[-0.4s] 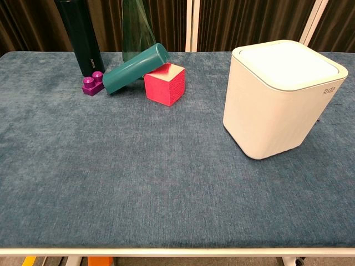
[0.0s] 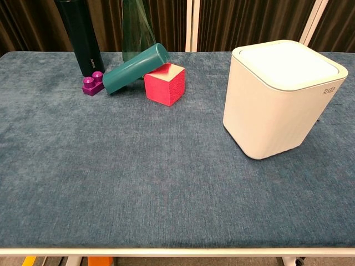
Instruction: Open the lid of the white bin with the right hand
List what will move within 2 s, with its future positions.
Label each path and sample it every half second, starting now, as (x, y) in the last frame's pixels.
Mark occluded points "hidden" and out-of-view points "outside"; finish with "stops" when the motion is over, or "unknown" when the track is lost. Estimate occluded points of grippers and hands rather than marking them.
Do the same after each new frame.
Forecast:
white bin lid: (288, 64) (288, 64) (281, 64) (290, 31) (272, 26)

